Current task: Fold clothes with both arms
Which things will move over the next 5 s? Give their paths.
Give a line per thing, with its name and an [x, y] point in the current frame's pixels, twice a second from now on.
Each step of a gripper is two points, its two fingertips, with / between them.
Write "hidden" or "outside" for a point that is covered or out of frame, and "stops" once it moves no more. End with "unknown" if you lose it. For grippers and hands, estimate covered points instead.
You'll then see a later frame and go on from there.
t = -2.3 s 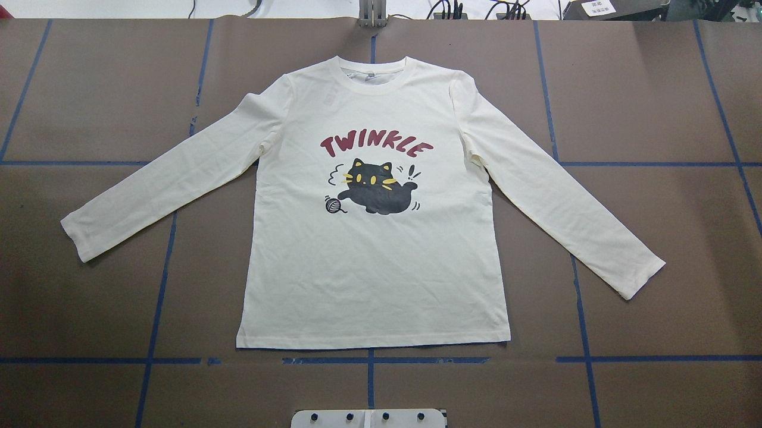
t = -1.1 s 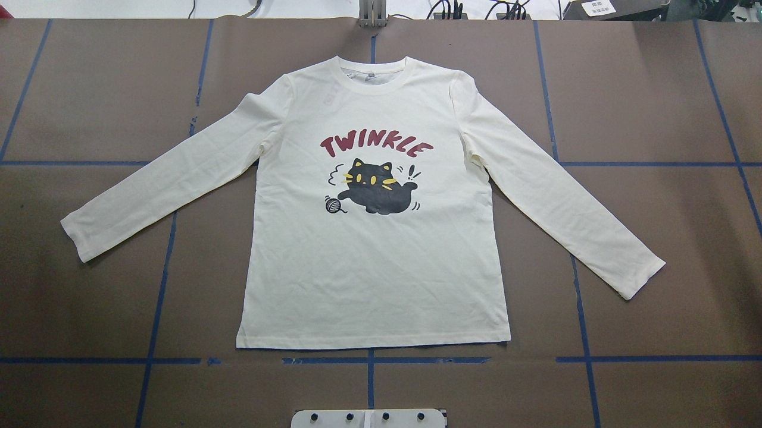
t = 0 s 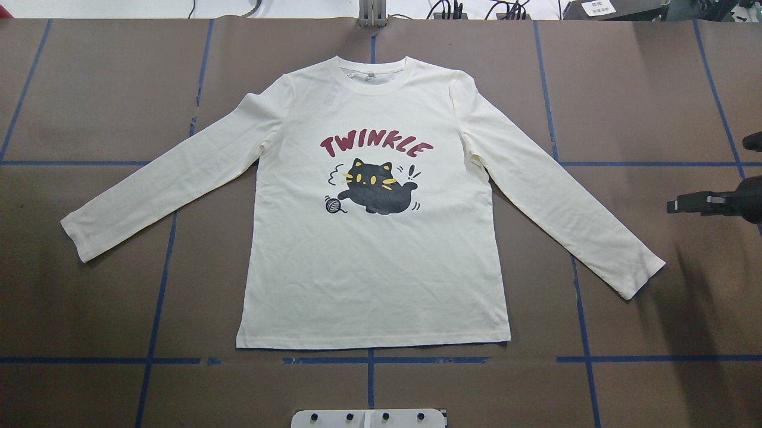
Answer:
white long-sleeve cat shirt: [369, 207] [369, 207] [369, 207] [369, 207] [369, 207] [369, 207] [366, 206] [359, 204] [352, 202] stops
robot's right gripper: [668, 209]/[701, 212] [647, 242]/[674, 244] [645, 252]/[670, 253] [647, 259]/[668, 260] [649, 263]/[667, 263] [651, 260]/[651, 260] [628, 217]/[628, 217] [545, 123]/[545, 123] [431, 21]/[431, 21] [330, 70]/[330, 70] [284, 87]/[285, 87]

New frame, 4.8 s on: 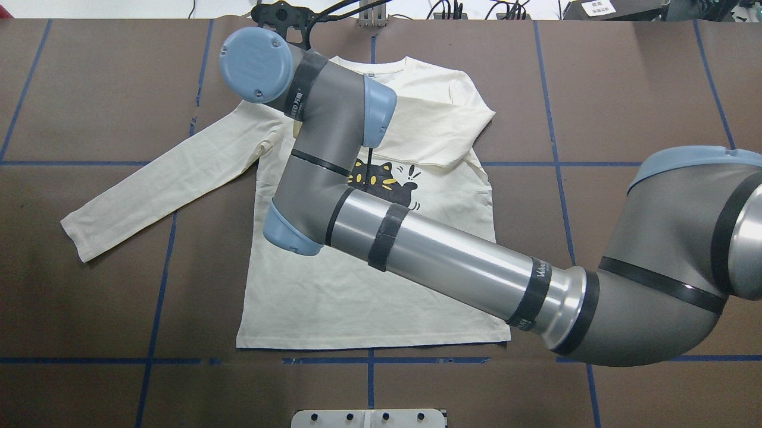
robot's left gripper: outside outside outside outside [8, 163]/[36, 193] [50, 226]/[79, 256] [67, 242]/[91, 266] [74, 244]/[94, 264] [88, 250]/[90, 252] [114, 185]/[115, 186] [193, 89]/[194, 89]
robot's right gripper: [298, 89]/[298, 89] [259, 78]/[288, 85] [294, 53]/[341, 64] [425, 42]/[474, 43] [565, 58]/[613, 51] [616, 82]/[664, 73] [623, 88]/[671, 79] stops

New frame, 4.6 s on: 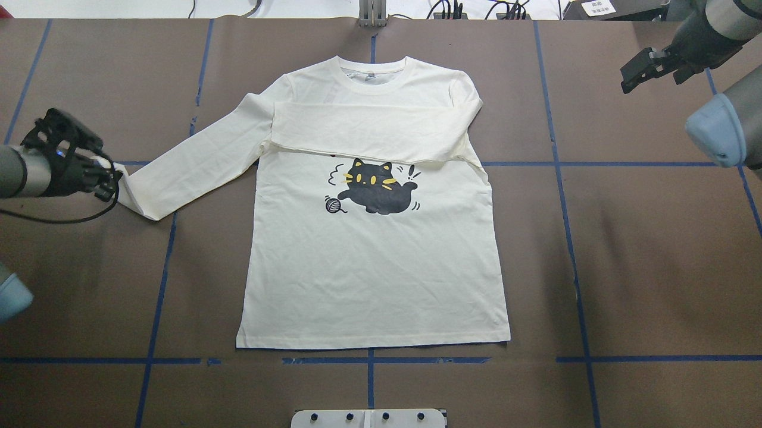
white long-sleeve cat shirt: [355, 204] [362, 205] [369, 206] stops
robot's left gripper: [121, 174]/[121, 175] [203, 80]/[205, 80] [345, 35]/[346, 36] [423, 106]/[424, 107] [444, 126]/[446, 127] [442, 119]/[483, 128] [357, 73]/[400, 91] [212, 12]/[247, 43] outside/[190, 30] [154, 2]/[189, 33] [158, 10]/[192, 39]
robot's right gripper: [624, 89]/[673, 81] [625, 91]/[674, 82] [626, 91]/[674, 83] [627, 92]/[676, 83] [627, 93]/[676, 85] [623, 92]/[671, 83] [557, 103]/[602, 96] [469, 110]/[514, 105] [417, 134]/[460, 124] [407, 155]/[445, 137] [432, 162]/[464, 138]

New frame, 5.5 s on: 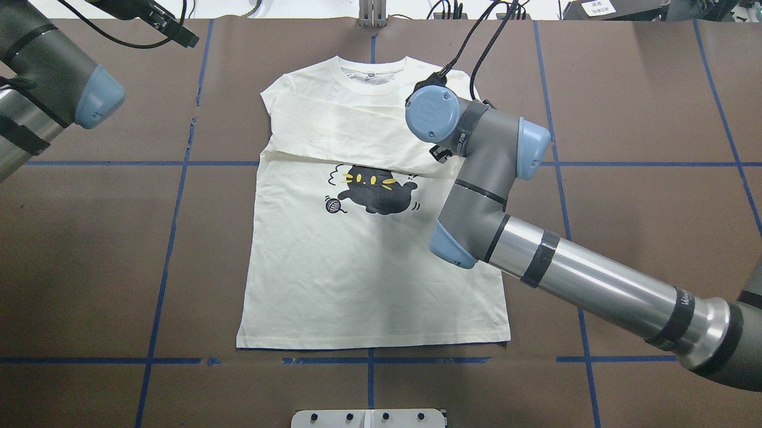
robot's left gripper: [162, 15]/[196, 43] [175, 22]/[208, 48] [188, 69]/[226, 85] [204, 165]/[245, 169] [230, 264]/[262, 261] [232, 312]/[256, 309] [232, 331]/[256, 328] [237, 336]/[255, 333] [240, 336]/[252, 334] [245, 335]/[246, 335] [247, 335]/[248, 335]
robot's right gripper: [457, 151]/[487, 124] [500, 137]/[532, 109] [491, 139]/[533, 120] [498, 194]/[546, 194] [500, 265]/[544, 275] [500, 284]/[541, 297] [500, 284]/[543, 298] [500, 284]/[544, 298] [500, 284]/[544, 299] [500, 284]/[544, 299] [494, 287]/[539, 301]

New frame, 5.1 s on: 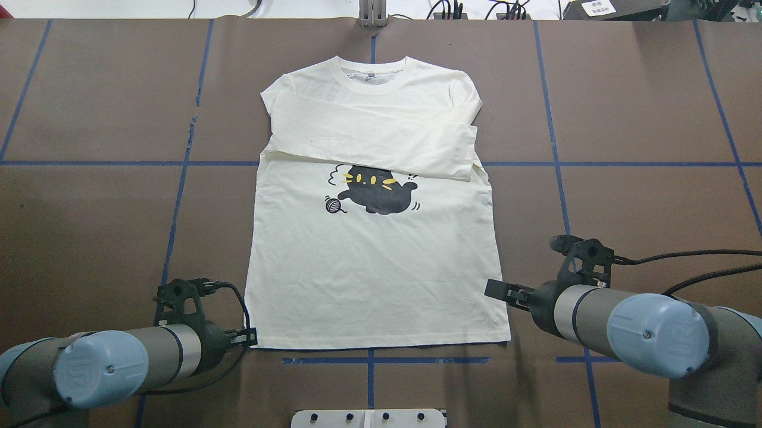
white long-sleeve cat shirt: [373, 208] [373, 208] [373, 208] [373, 208] [373, 208] [375, 214] [371, 264] [369, 237] [369, 208] [369, 202] [368, 201]
robot's left gripper: [249, 335]/[250, 334] [250, 327]/[251, 327] [250, 324]/[251, 324] [250, 324]/[251, 324] [250, 322]/[251, 322] [241, 331]/[242, 331] [198, 356]/[199, 356] [223, 276]/[224, 276] [234, 164]/[235, 164] [249, 138]/[249, 138] [249, 136]/[250, 136]
robot's right gripper: [491, 289]/[535, 303] [489, 314]/[521, 325] [496, 328]/[520, 336] [496, 333]/[516, 339] [500, 336]/[501, 336] [513, 326]/[513, 326] [553, 345]/[555, 345] [512, 266]/[513, 267] [500, 177]/[501, 177] [483, 151]/[484, 152] [482, 150]/[482, 151]

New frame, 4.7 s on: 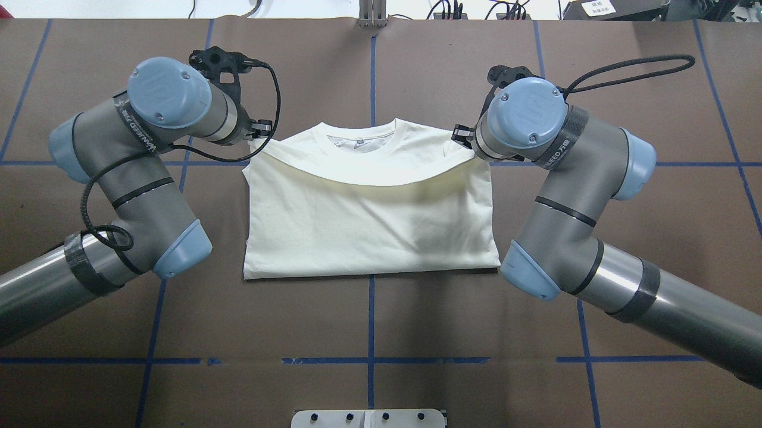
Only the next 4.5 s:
white long-sleeve cat shirt: [369, 202] [368, 201] [368, 201] [368, 201] [368, 201] [368, 201] [368, 201] [366, 199] [352, 194] [324, 174]
robot's left gripper: [250, 136]/[251, 136] [248, 137]/[249, 137] [239, 142]/[260, 145] [218, 205]/[258, 212] [235, 258]/[258, 260] [240, 265]/[259, 267] [243, 270]/[260, 271] [251, 270]/[251, 270] [218, 214]/[218, 214] [211, 110]/[211, 111]
robot's right gripper: [480, 151]/[481, 151] [484, 150]/[484, 150] [478, 140]/[499, 144] [471, 131]/[514, 137] stops

